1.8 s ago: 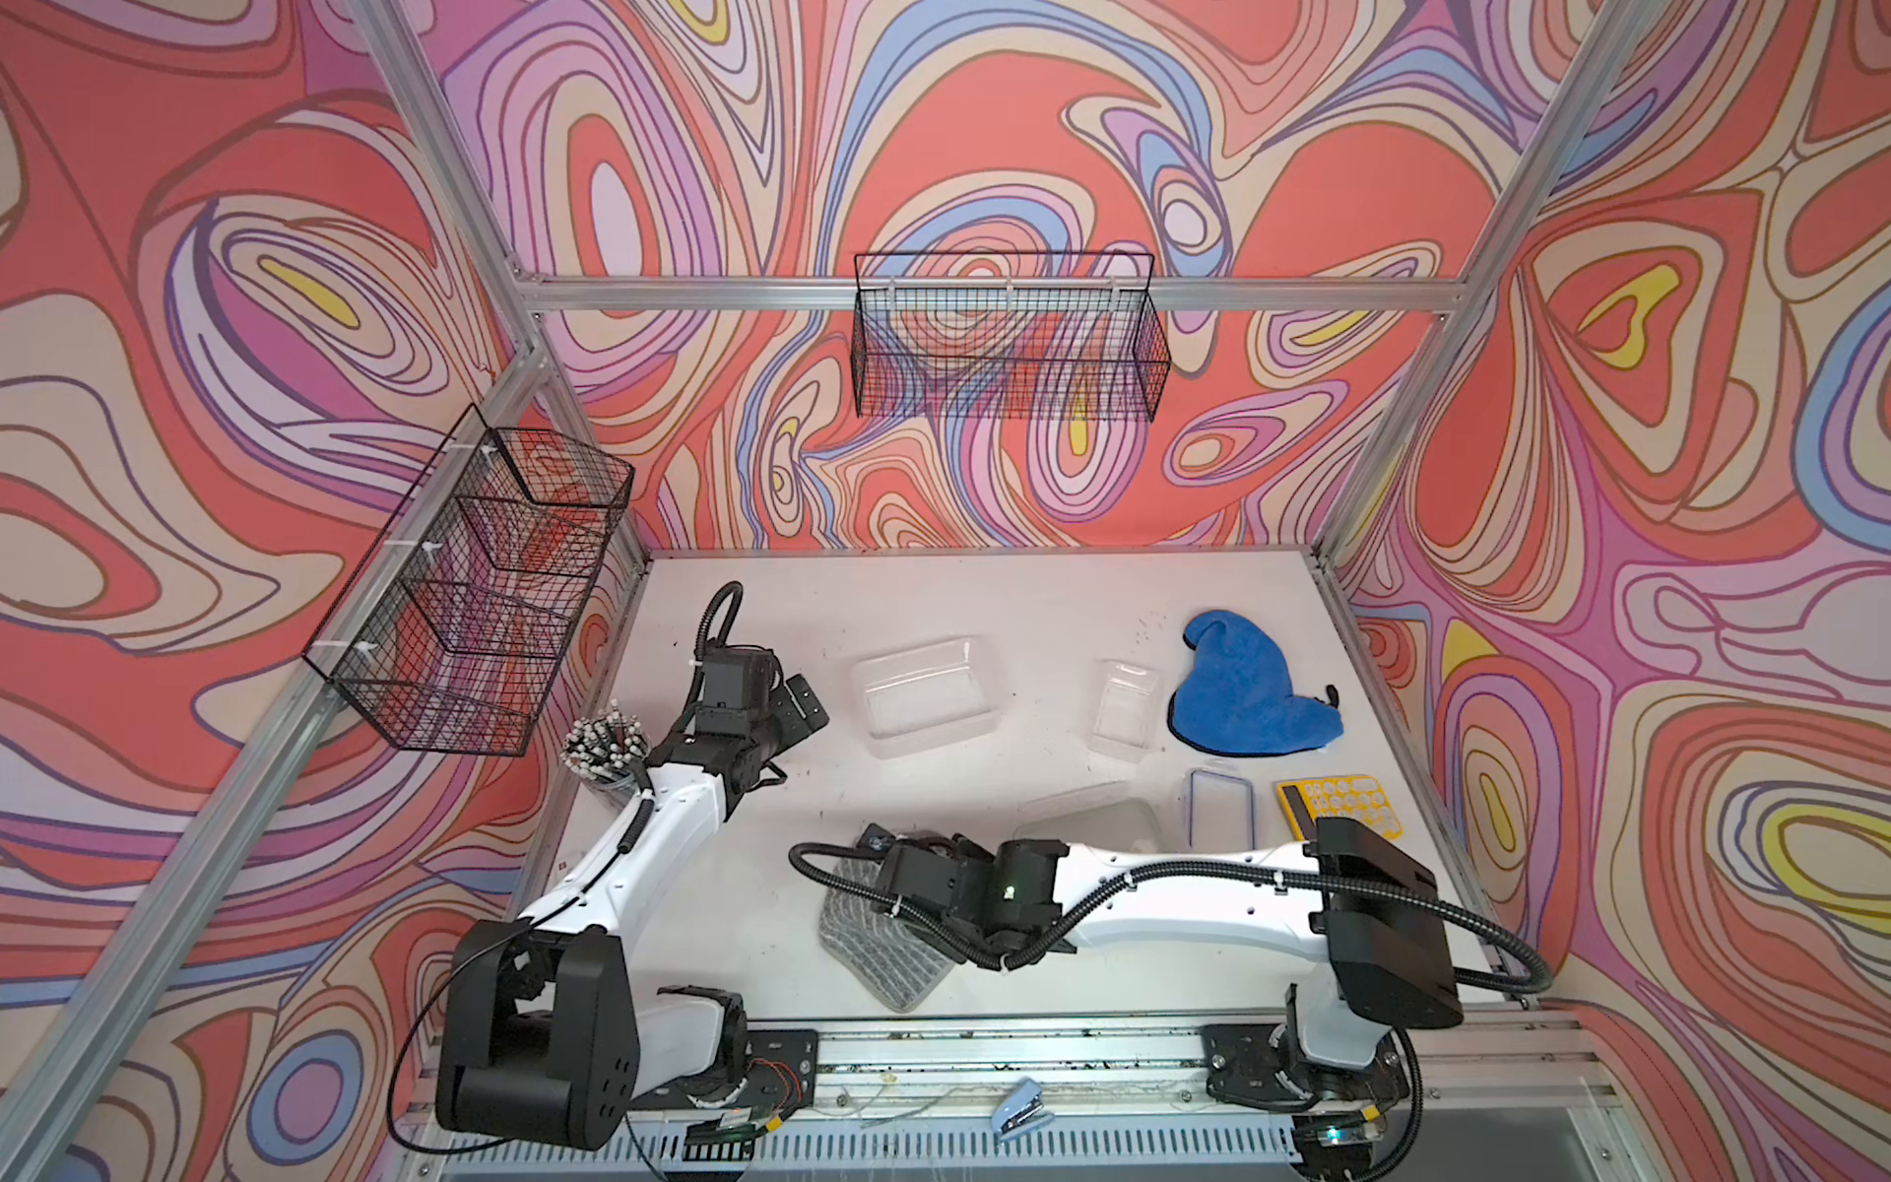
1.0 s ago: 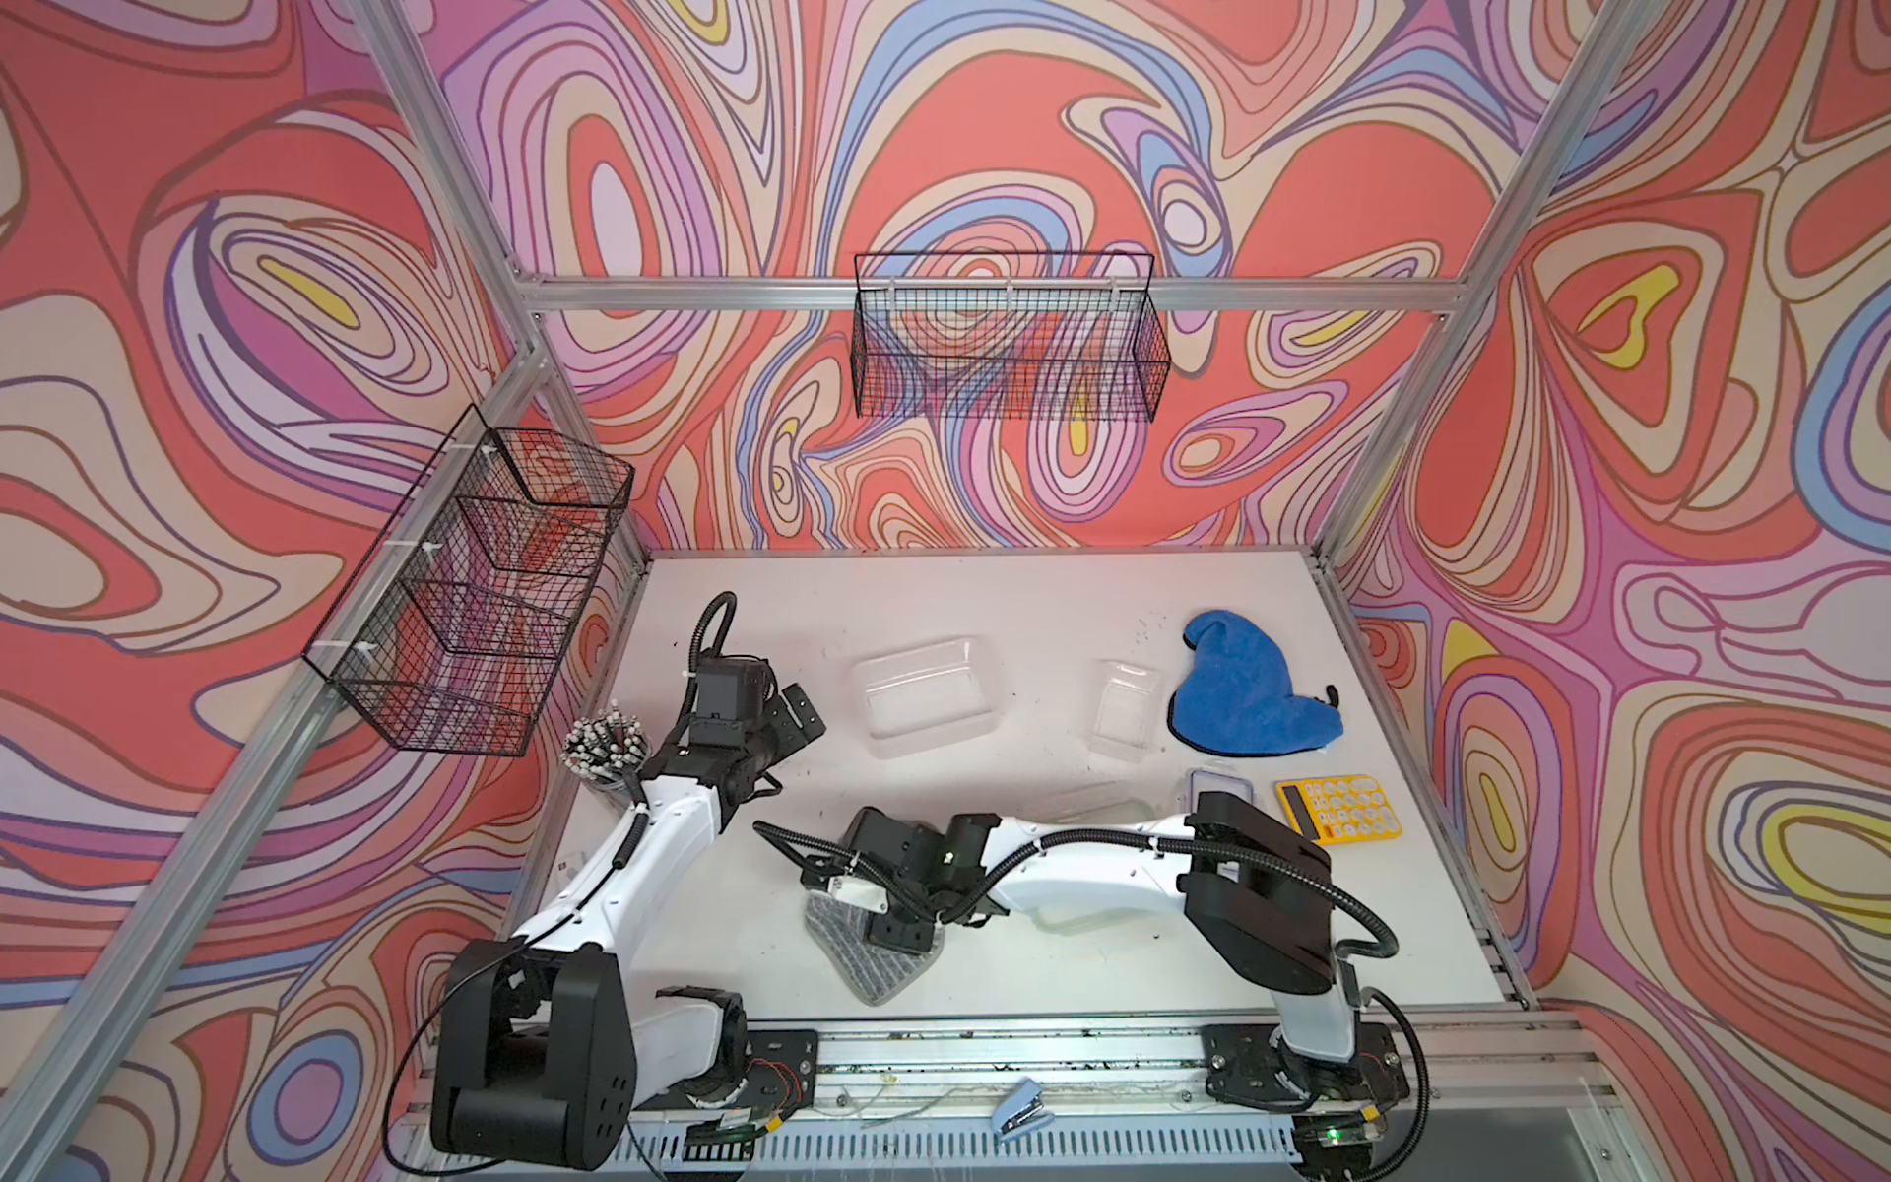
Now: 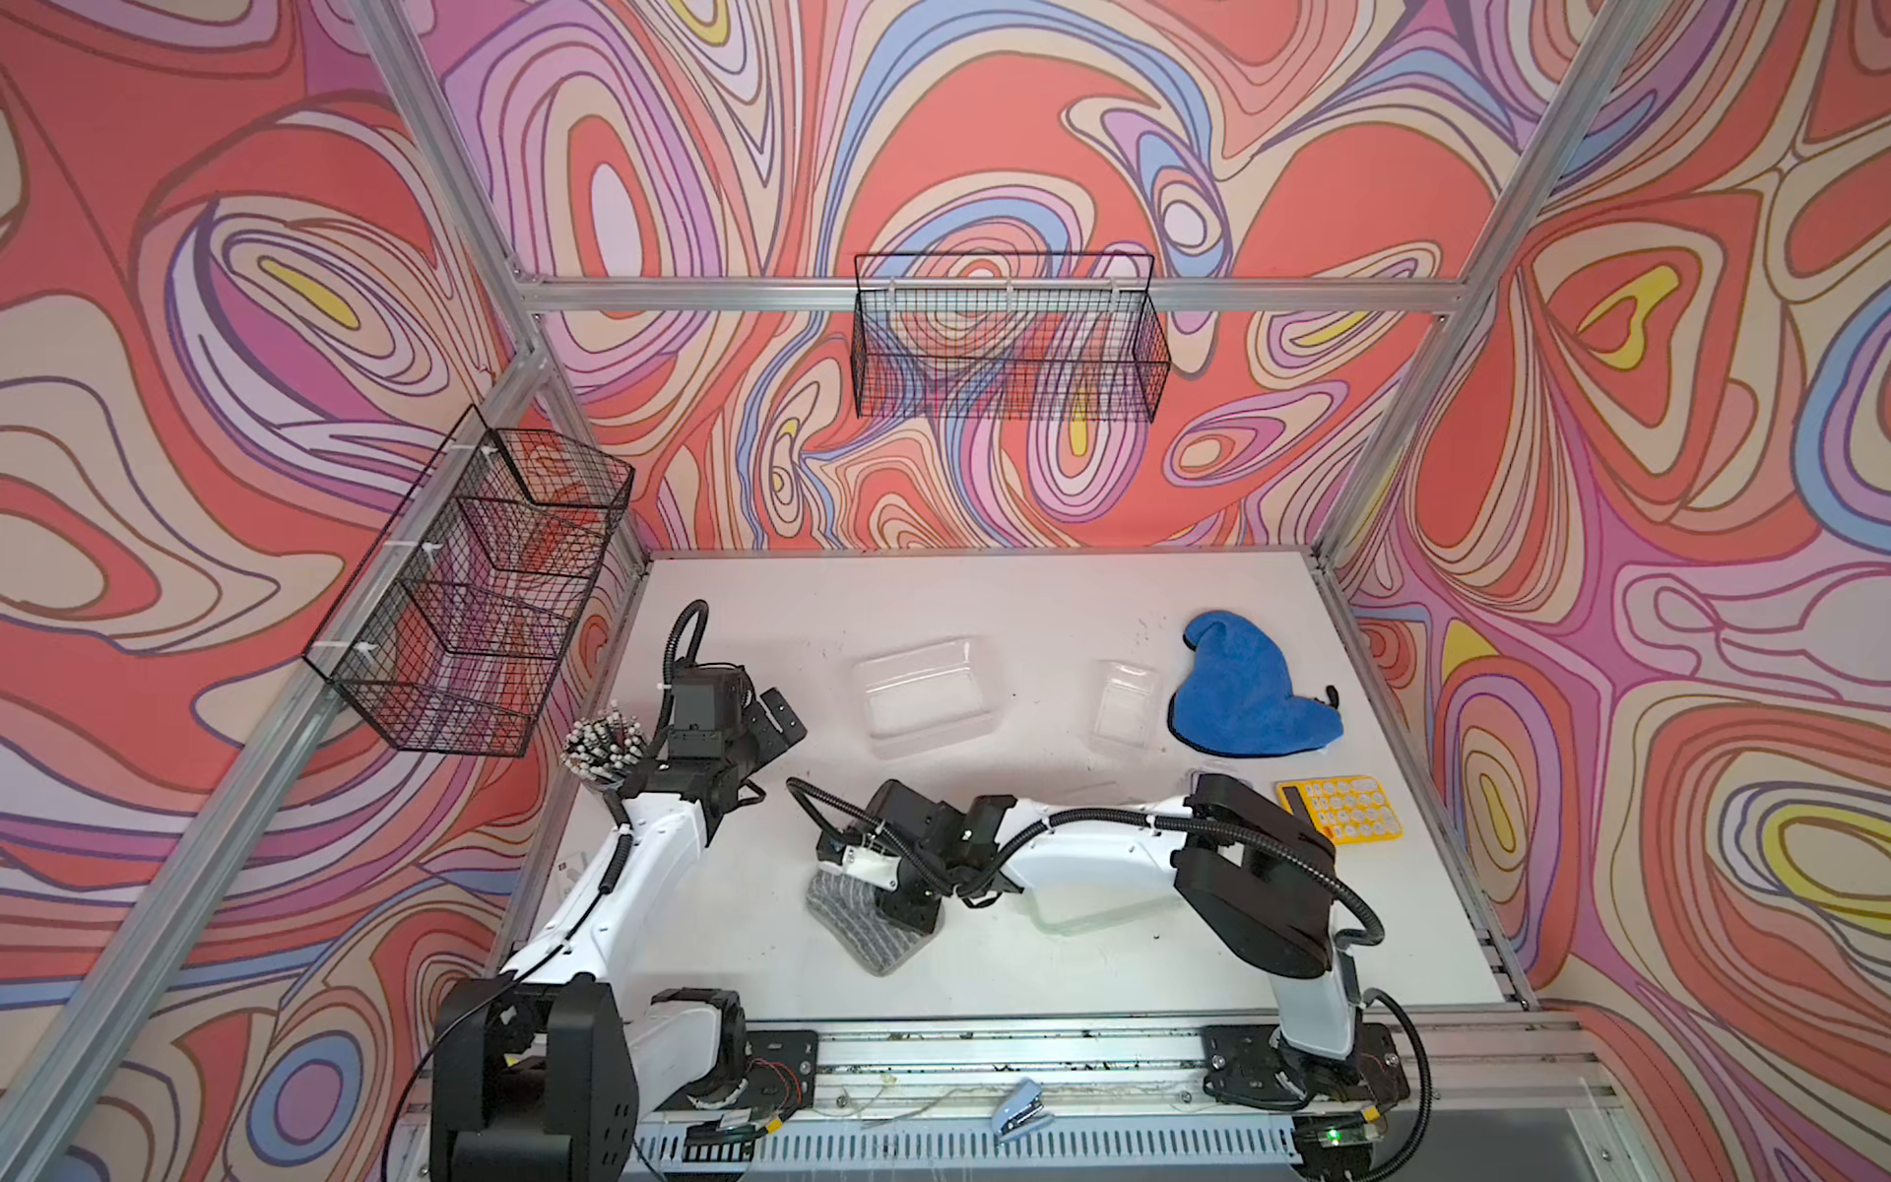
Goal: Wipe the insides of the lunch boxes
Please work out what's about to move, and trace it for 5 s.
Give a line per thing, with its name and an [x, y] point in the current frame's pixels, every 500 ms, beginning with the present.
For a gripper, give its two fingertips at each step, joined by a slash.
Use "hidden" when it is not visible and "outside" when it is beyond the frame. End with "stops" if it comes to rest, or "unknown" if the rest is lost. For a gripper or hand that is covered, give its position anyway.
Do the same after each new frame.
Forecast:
grey striped cloth: [869, 919] [911, 784] [947, 697] [956, 686] [937, 680] [932, 717] [926, 741] [906, 754] [908, 761] [924, 767] [930, 764]
large clear lunch box: [925, 694] [925, 694] [925, 696] [925, 700] [925, 706] [922, 714] [919, 729] [919, 745] stops
robot's left gripper: [724, 753]/[786, 711] [762, 754]/[820, 722] [834, 718]/[876, 702] [847, 723]/[872, 716] [857, 724]/[860, 723] [854, 716]/[858, 715] [843, 733]/[846, 732] stops
robot's right gripper: [880, 903]/[880, 902] [914, 754]/[915, 754] [985, 696]/[985, 695] [984, 687]/[985, 687] [955, 679]/[956, 678] [936, 722]/[937, 722] [925, 758]/[925, 757] [874, 772]/[874, 772] [868, 782]/[869, 782] [916, 803]/[916, 803] [946, 786]/[947, 786]

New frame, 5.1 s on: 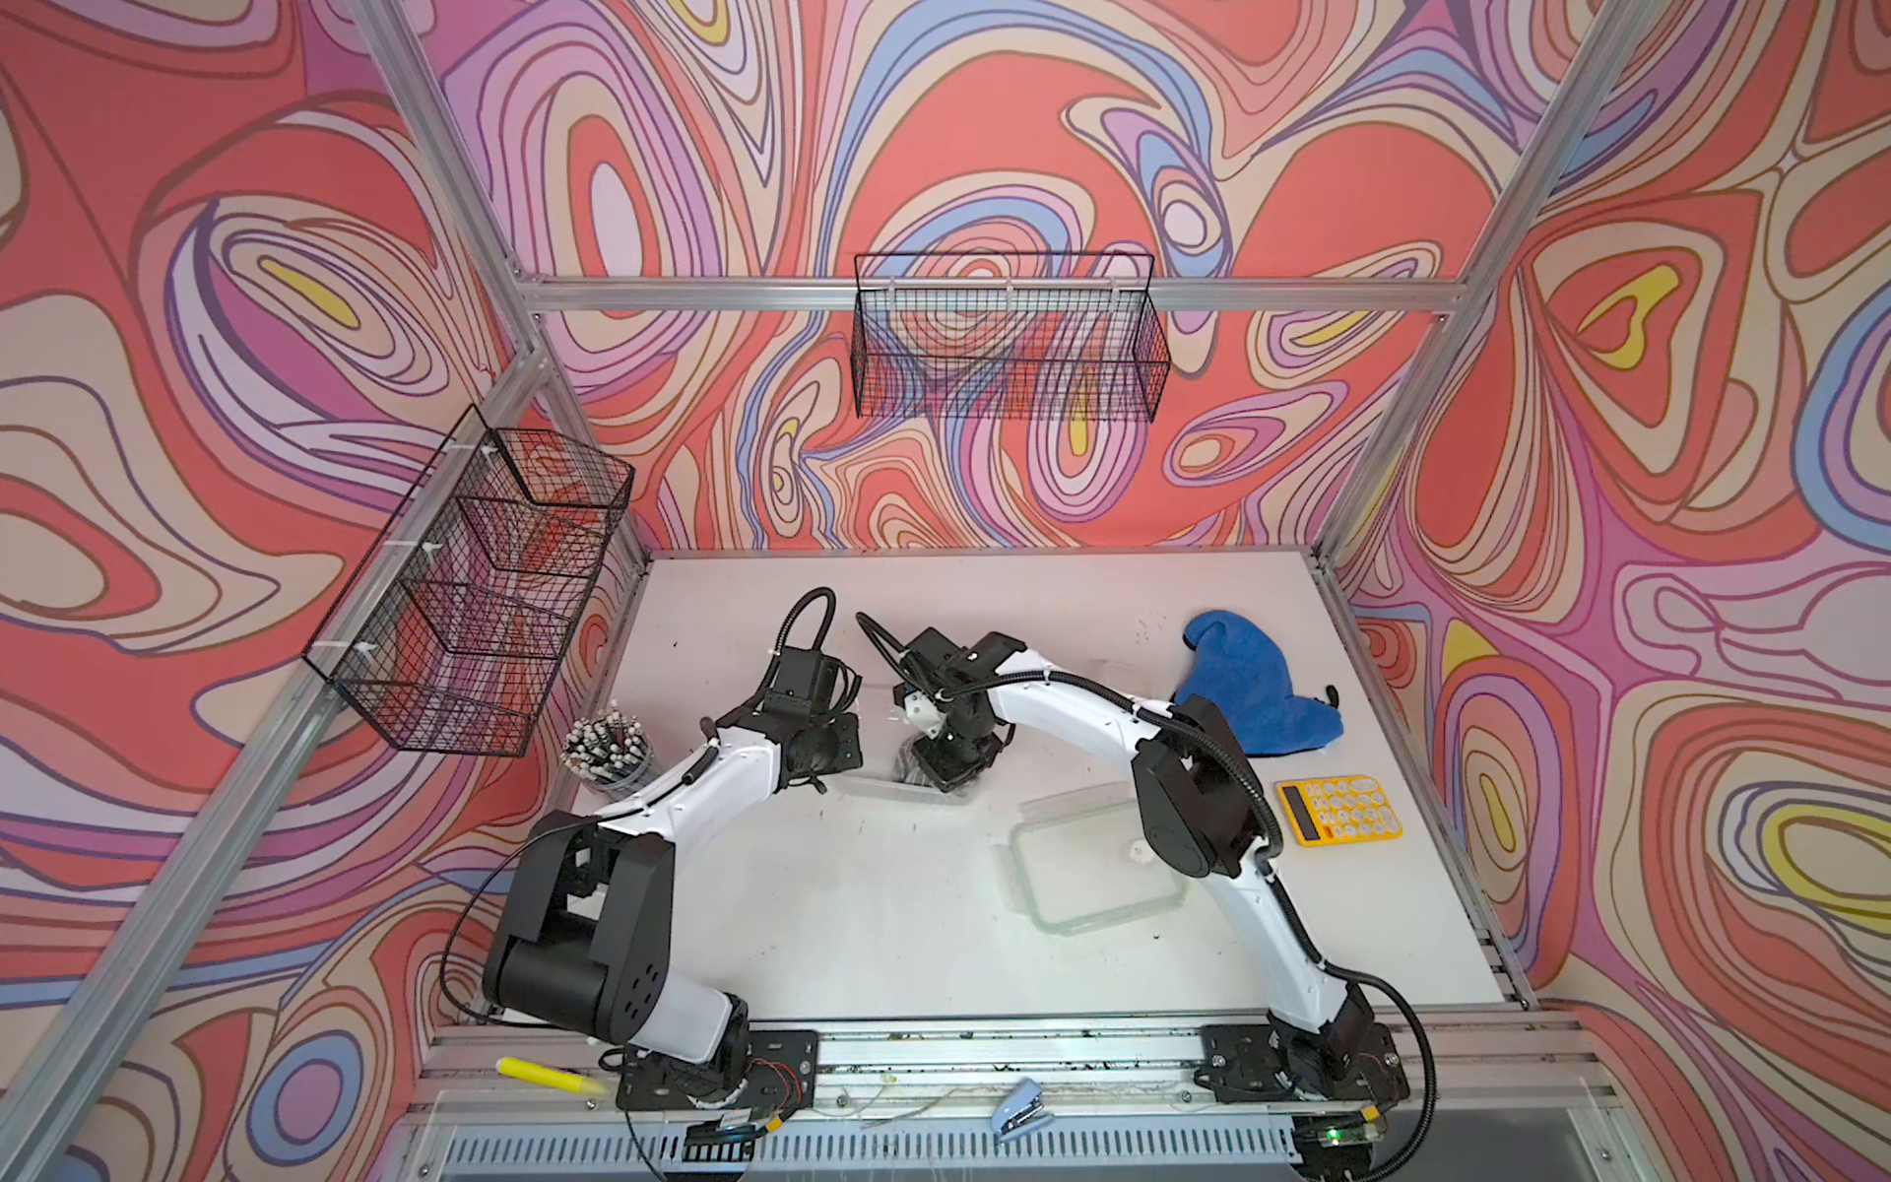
grey striped cloth: [931, 762] [910, 756] [902, 751] [894, 745] [901, 743] [930, 746] [937, 756] [925, 754] [942, 745] [932, 739] [918, 735]
robot's right gripper: [941, 789]/[942, 789] [886, 790]/[886, 790] [866, 764]/[867, 764] [874, 731]/[874, 731] [929, 720]/[929, 720] [958, 740]/[958, 740] [947, 785]/[947, 785] [927, 774]/[927, 774] [956, 738]/[957, 738] [946, 733]/[946, 733] [917, 721]/[917, 721]

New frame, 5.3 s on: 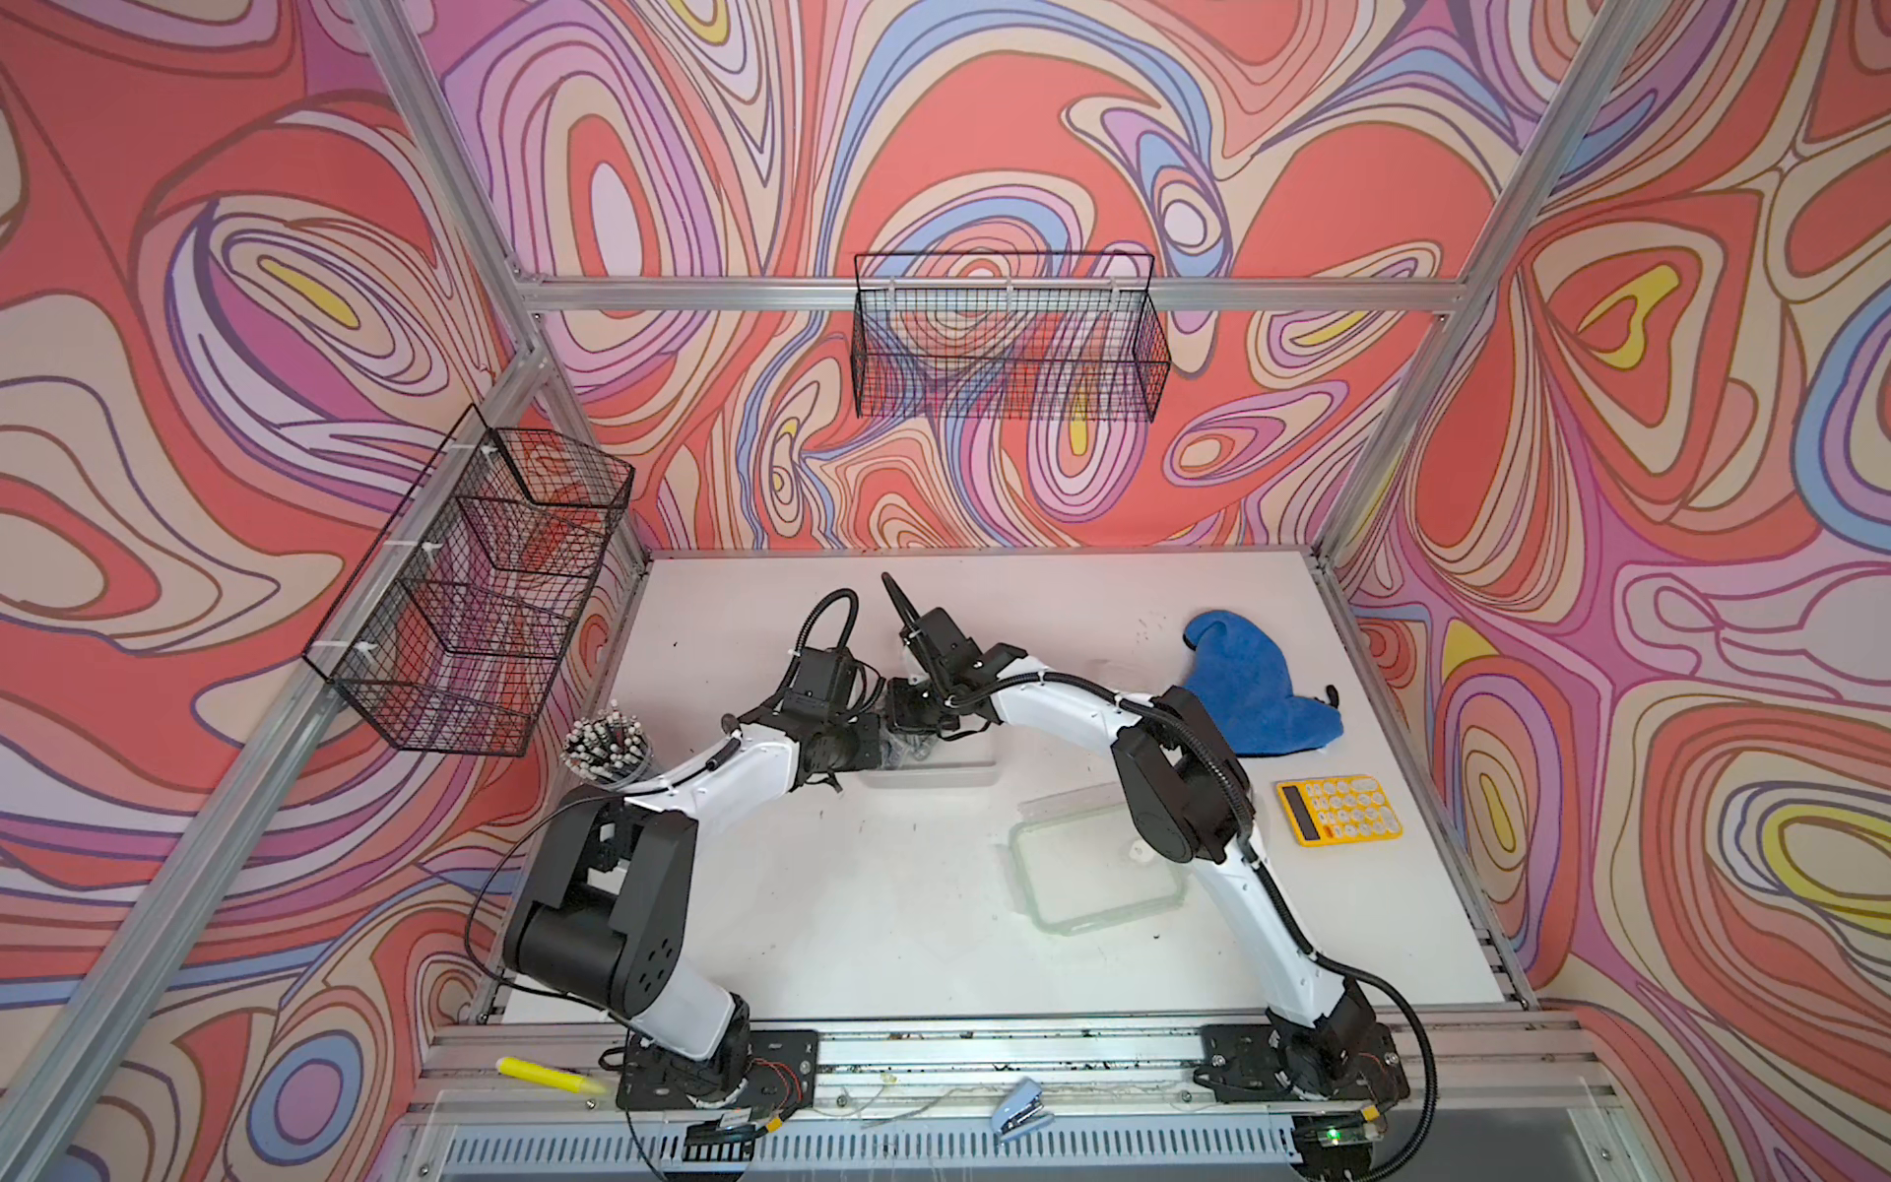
grey striped cloth: [907, 733] [907, 736] [919, 742] [907, 742] [897, 747] [898, 748] [901, 748] [895, 711] [904, 659] [960, 656] [1002, 679]
robot's left gripper: [865, 746]/[869, 745] [861, 746]/[865, 746] [843, 752]/[847, 752] [829, 756]/[833, 755] [843, 755]/[847, 754] [829, 764]/[833, 763] [847, 763]/[851, 762] [845, 763]/[849, 762] [827, 767]/[832, 767] [829, 767]/[833, 766] [811, 760]/[847, 756]
robot's right gripper: [888, 720]/[888, 720] [880, 724]/[880, 724] [920, 728]/[920, 728] [906, 762]/[906, 762] [870, 771]/[871, 771] [934, 752]/[934, 752] [889, 754]/[889, 754] [879, 758]/[879, 758] [900, 656]/[900, 656] [996, 617]/[996, 617] [993, 668]/[1013, 673]

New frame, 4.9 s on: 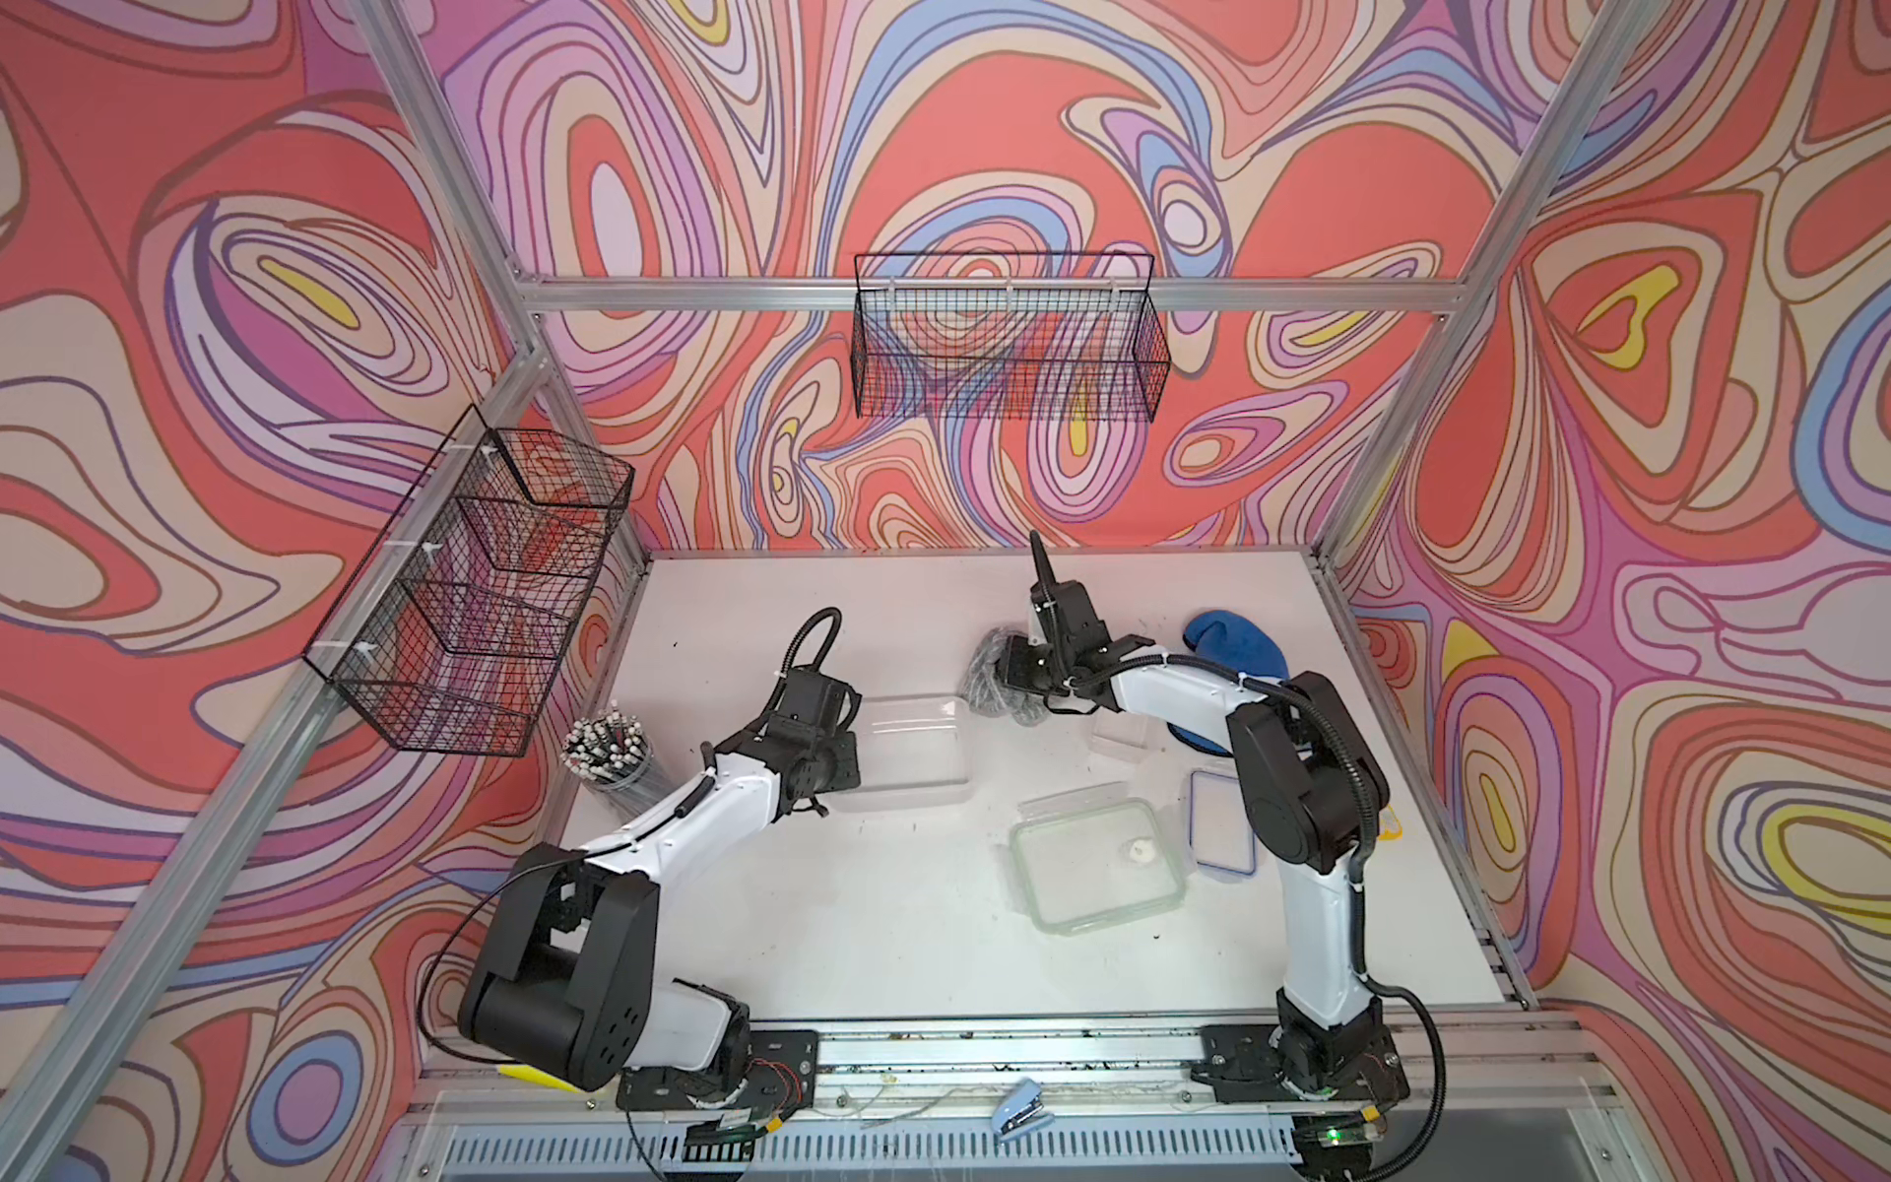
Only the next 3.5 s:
robot's left gripper: [820, 763]/[840, 760] [773, 753]/[844, 739] [725, 746]/[802, 724] [680, 760]/[757, 734] [683, 754]/[761, 735] [718, 734]/[789, 731] [716, 710]/[787, 705] [718, 713]/[790, 708]
robot's right gripper: [998, 665]/[1005, 666] [982, 658]/[1029, 665] [1006, 641]/[1066, 637] [1142, 702]/[1210, 691] [1189, 701]/[1257, 704] [1189, 684]/[1255, 688] stops

